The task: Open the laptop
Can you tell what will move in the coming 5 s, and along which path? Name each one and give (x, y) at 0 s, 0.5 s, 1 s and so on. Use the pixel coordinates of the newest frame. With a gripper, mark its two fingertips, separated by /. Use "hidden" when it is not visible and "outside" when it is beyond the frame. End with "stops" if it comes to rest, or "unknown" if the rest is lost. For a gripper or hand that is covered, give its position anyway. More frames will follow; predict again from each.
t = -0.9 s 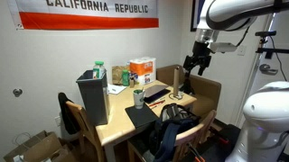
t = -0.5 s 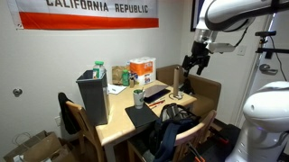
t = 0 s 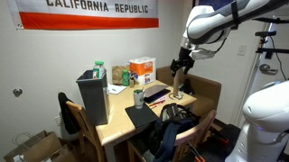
gripper: (184, 74)/(173, 76) (178, 80)/(169, 83) (173, 87)/(166, 91) (170, 90)/(164, 95) (163, 92)/(156, 97) (162, 93)/(156, 98) (164, 94)/(157, 100) (163, 96)/(157, 101) (160, 94)/(153, 99) (160, 93)/(152, 97) (156, 86)/(149, 91)

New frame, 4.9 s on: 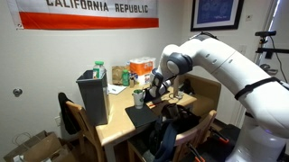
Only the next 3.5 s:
grey laptop: (155, 91) (153, 89) (151, 87) stops
gripper: (157, 88)/(150, 92) (153, 78)/(146, 82) (150, 74)/(143, 78) (149, 74)/(142, 78) (149, 73)/(142, 77) (148, 73)/(142, 77) (146, 72)/(140, 77) (146, 69)/(142, 73)

